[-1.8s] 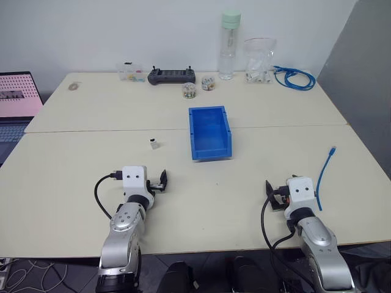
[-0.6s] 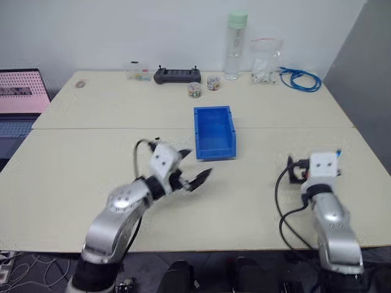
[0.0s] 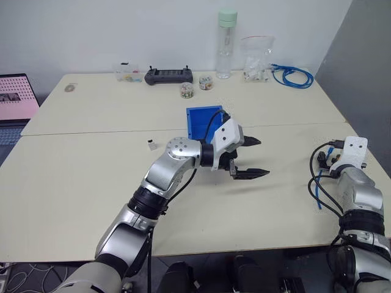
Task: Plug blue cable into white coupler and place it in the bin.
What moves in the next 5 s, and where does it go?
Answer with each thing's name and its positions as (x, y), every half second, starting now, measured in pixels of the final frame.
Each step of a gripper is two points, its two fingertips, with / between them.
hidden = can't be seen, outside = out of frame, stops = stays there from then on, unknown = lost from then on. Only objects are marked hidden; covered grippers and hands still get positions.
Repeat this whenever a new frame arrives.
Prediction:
short blue network cable: (321, 175) (320, 175) (327, 176) (301, 181) (232, 187) (228, 190) (229, 191) (231, 192) (232, 191) (244, 175) (256, 171)
small white coupler: (152, 145) (152, 145) (152, 145) (145, 146) (155, 143) (153, 143) (157, 144) (160, 145) (161, 145) (160, 145) (157, 144)
left gripper: (261, 143)/(270, 172) (255, 150)/(262, 178) (255, 151)/(261, 179) (199, 176)/(208, 203) (145, 222)/(169, 240) (160, 194)/(176, 217) (182, 177)/(187, 202) (195, 179)/(194, 198) (196, 185)/(195, 193) (208, 183)/(208, 186) (221, 190)/(221, 193)
right gripper: (321, 152)/(343, 153) (326, 152)/(337, 154) (329, 153)/(333, 154) (272, 158)/(272, 161) (206, 183)/(206, 185) (219, 172)/(214, 190) (237, 177)/(227, 201) (248, 180)/(235, 202) (250, 173)/(236, 194) (245, 183)/(232, 200) (232, 194)/(226, 202)

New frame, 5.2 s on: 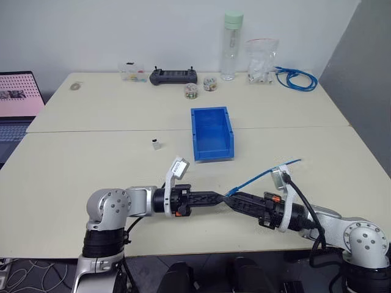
short blue network cable: (260, 176) (265, 177) (264, 176) (264, 173) (269, 162) (271, 159) (273, 160) (275, 162) (272, 159) (260, 149) (254, 149)
small white coupler: (156, 145) (156, 145) (156, 145) (155, 145) (159, 143) (161, 143) hidden hidden hidden (206, 199) (211, 198)
left gripper: (224, 197)/(224, 199) (227, 199)/(227, 201) (227, 199)/(228, 202) (218, 205)/(222, 212) (161, 171)/(191, 175) (146, 156)/(175, 150) (148, 147)/(172, 141) (157, 144)/(166, 141) (165, 156)/(173, 156) (208, 197)/(212, 207) (213, 195)/(216, 205)
right gripper: (226, 195)/(224, 200) (225, 191)/(224, 193) (226, 191)/(225, 193) (227, 188)/(225, 190) (230, 178)/(230, 180) (232, 174)/(230, 176) (234, 176)/(233, 178) (235, 178)/(234, 180) (232, 177)/(231, 180) (219, 178)/(217, 183) (213, 181)/(212, 187)

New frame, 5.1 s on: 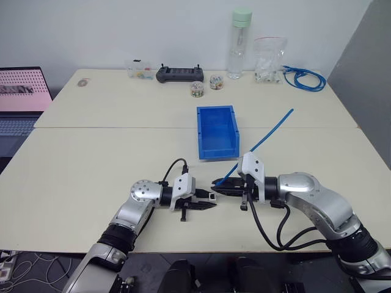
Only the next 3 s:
short blue network cable: (252, 150) (249, 157) (248, 156) (245, 155) (239, 154) (233, 153) (247, 126)
small white coupler: (212, 198) (212, 198) (213, 198) (213, 199) (214, 199) (213, 200) (212, 169)
left gripper: (214, 195)/(217, 204) (214, 195)/(217, 205) (215, 195)/(218, 205) (215, 195)/(218, 204) (216, 195)/(219, 205) (215, 195)/(219, 206) (205, 177)/(216, 196)
right gripper: (212, 182)/(211, 188) (212, 190)/(211, 195) (212, 189)/(212, 195) (211, 190)/(211, 196) (211, 191)/(211, 197) (209, 192)/(210, 197) (212, 159)/(212, 164)

